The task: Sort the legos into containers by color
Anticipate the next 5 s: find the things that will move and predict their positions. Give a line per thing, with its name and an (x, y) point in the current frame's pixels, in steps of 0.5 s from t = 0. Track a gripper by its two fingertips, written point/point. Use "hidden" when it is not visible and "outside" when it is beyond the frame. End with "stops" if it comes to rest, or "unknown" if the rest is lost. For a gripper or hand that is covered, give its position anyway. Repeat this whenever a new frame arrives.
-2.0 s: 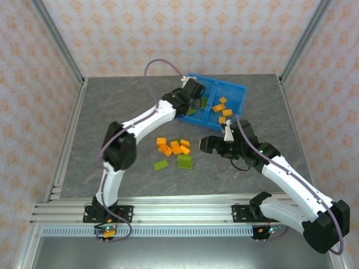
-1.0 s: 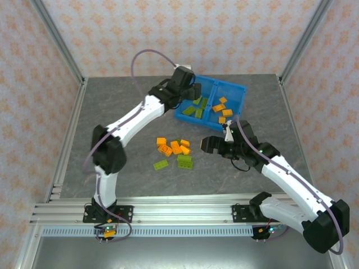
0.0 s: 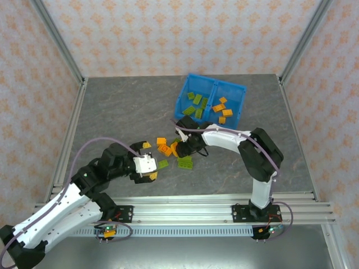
orange rectangular brick: hidden hidden (197, 124) (207, 121) (218, 118) stops
long orange brick: (175, 149) (176, 149) (176, 149) (176, 149) (176, 149) hidden hidden hidden (181, 129) hidden hidden
robot's right gripper: (181, 153)/(189, 150) (183, 151)/(187, 149) (195, 131)/(200, 130) (219, 111)/(225, 112) (217, 108)/(226, 111) (171, 136)/(180, 131) (173, 150)/(182, 144) (175, 152)/(179, 149) (187, 125)/(192, 124) (222, 105)/(227, 107) (219, 106)/(227, 108)

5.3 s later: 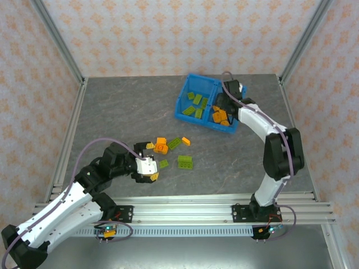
small orange brick: (186, 141) (186, 141) hidden hidden (203, 111) hidden hidden hidden (232, 105) stops
robot's left gripper: (155, 148)/(158, 171) (156, 149)/(159, 173) (157, 151)/(158, 174) (157, 151)/(158, 175) (157, 151)/(158, 175) (149, 137)/(161, 156) (126, 124)/(146, 135) (137, 129)/(157, 130) (153, 149)/(170, 152) (157, 149)/(168, 150) (171, 130)/(184, 133)
robot's right gripper: (220, 100)/(229, 103) (181, 129)/(191, 126) (183, 144)/(190, 140) (185, 142)/(189, 140) (202, 115)/(205, 115) (225, 95)/(228, 96) (224, 95)/(231, 98) (197, 120)/(210, 121) (195, 146)/(209, 147) (194, 146)/(209, 148) (200, 137)/(216, 139)

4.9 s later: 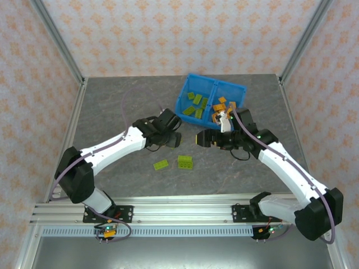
orange square brick: hidden (162, 141) hidden (162, 141) (162, 141) (162, 141) (162, 141) hidden (187, 98) hidden hidden
robot's left gripper: (164, 137)/(176, 139) (206, 102)/(218, 106) (220, 96)/(231, 102) (214, 92)/(232, 101) (162, 104)/(184, 115) (137, 144)/(149, 167) (143, 157)/(147, 179) (144, 158)/(147, 181) (143, 157)/(147, 180) (142, 154)/(148, 176) (142, 152)/(150, 174)
robot's right gripper: (197, 141)/(212, 143) (225, 127)/(243, 130) (226, 129)/(244, 134) (225, 130)/(243, 134) (209, 128)/(227, 130) (160, 139)/(176, 129) (158, 146)/(169, 135) (159, 145)/(165, 140) (163, 121)/(168, 119) (214, 97)/(220, 98) (223, 101)/(228, 103)

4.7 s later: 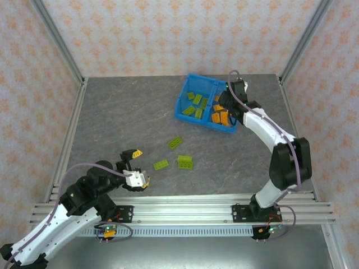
robot's left gripper: (143, 154)/(149, 176) (142, 152)/(150, 173) (141, 150)/(150, 171) (153, 125)/(169, 138) (168, 129)/(182, 136) (175, 142)/(184, 146) (175, 144)/(180, 148) (186, 105)/(193, 109) (192, 94)/(199, 96) (191, 93)/(199, 96) (188, 126)/(198, 130)
robot's right gripper: (224, 97)/(229, 100) (220, 101)/(226, 105) (221, 99)/(229, 103) (216, 120)/(228, 122) (206, 134)/(218, 138) (205, 134)/(217, 138) (204, 134)/(216, 139) (196, 139)/(209, 140) (197, 139)/(211, 141) (201, 141)/(215, 142) (219, 139)/(236, 144)

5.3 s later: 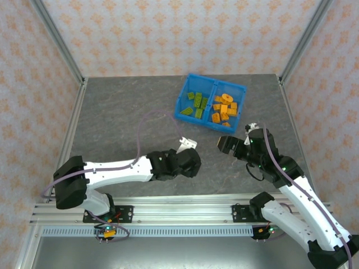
robot's left gripper: (180, 155)/(196, 163) (177, 162)/(196, 169) (177, 162)/(192, 166) (177, 163)/(190, 166) (175, 130)/(188, 132) (190, 89)/(202, 88) (193, 82)/(206, 82) (186, 75)/(206, 76) (181, 111)/(201, 117) (174, 150)/(193, 155) (178, 157)/(192, 160)
robot's right gripper: (221, 141)/(239, 146) (221, 136)/(238, 142) (219, 138)/(237, 143) (213, 145)/(229, 150) (211, 145)/(227, 150) (213, 144)/(230, 151) (215, 145)/(231, 151) (212, 144)/(229, 151) (213, 143)/(231, 149) (216, 141)/(234, 147) (217, 140)/(235, 147)

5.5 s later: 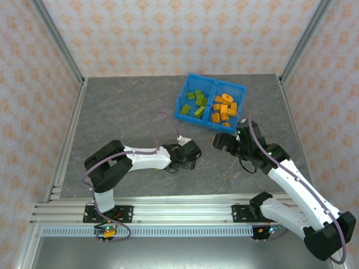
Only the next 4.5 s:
robot's left gripper: (177, 158)/(190, 161) (176, 159)/(188, 161) (179, 111)/(192, 112) (189, 83)/(201, 84) (187, 82)/(204, 85) (169, 112)/(185, 124) (158, 155)/(165, 173) (161, 161)/(166, 174) (159, 162)/(163, 171) (160, 164)/(163, 171)
robot's right gripper: (217, 140)/(235, 147) (216, 141)/(234, 147) (214, 140)/(231, 146) (216, 140)/(233, 146) (217, 141)/(233, 147) (207, 142)/(223, 147) stops

